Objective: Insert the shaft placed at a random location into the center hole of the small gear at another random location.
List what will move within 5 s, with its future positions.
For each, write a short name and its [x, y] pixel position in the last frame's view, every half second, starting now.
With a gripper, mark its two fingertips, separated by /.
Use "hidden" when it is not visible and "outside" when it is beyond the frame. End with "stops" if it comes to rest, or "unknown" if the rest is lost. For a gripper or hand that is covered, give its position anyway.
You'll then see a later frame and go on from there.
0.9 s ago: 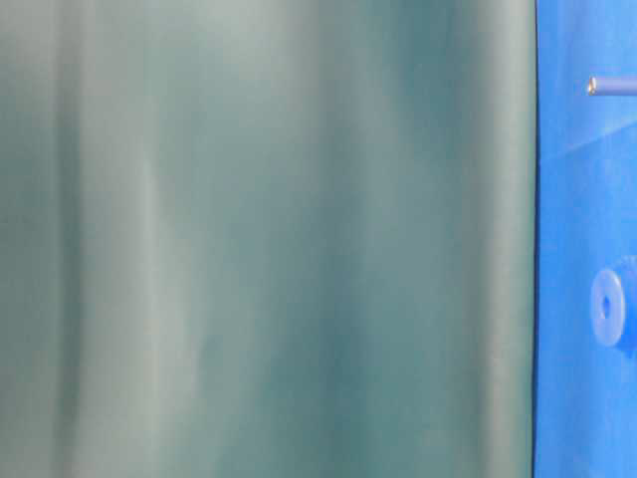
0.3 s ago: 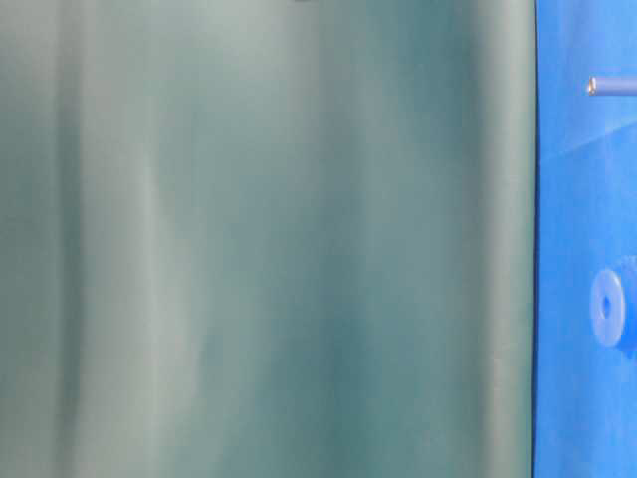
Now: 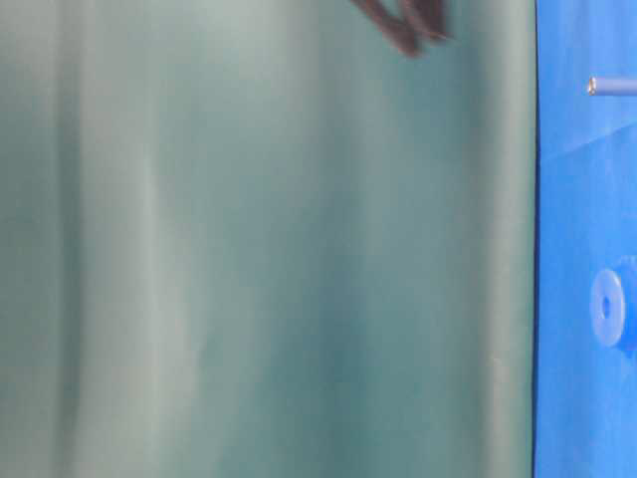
light blue shaft with metal tip: [630, 87] [630, 87] [630, 87] [618, 86] [564, 90] [541, 151] [535, 257] [534, 309] [565, 308] [600, 307] [625, 307]
black robot gripper: [413, 54]/[441, 39] [558, 98]/[596, 104] [577, 102]/[599, 105] [580, 104]/[588, 105] [525, 109]/[532, 109] [505, 171]/[512, 172] [502, 277]/[508, 278] [500, 330]/[506, 331] [531, 329]/[537, 330] [566, 328]/[572, 329] [591, 326]/[598, 327]

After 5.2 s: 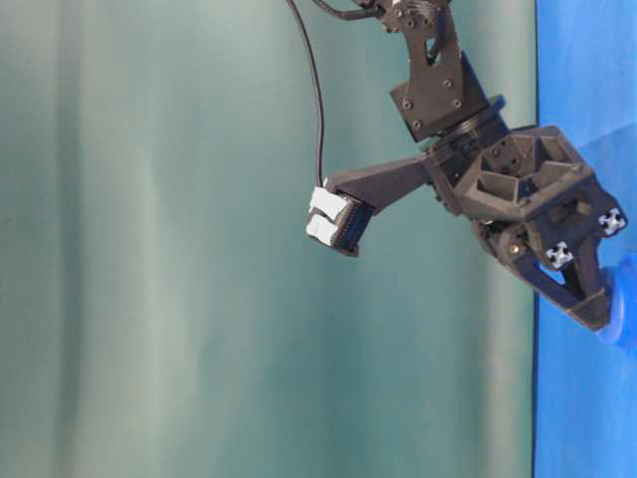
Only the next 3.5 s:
black robot gripper: [595, 326]/[601, 327] [595, 326]/[601, 327] [557, 328]/[564, 329] [518, 330]/[526, 331] [479, 333]/[488, 333] [474, 263]/[484, 263] [470, 204]/[481, 204] [468, 190]/[480, 189]

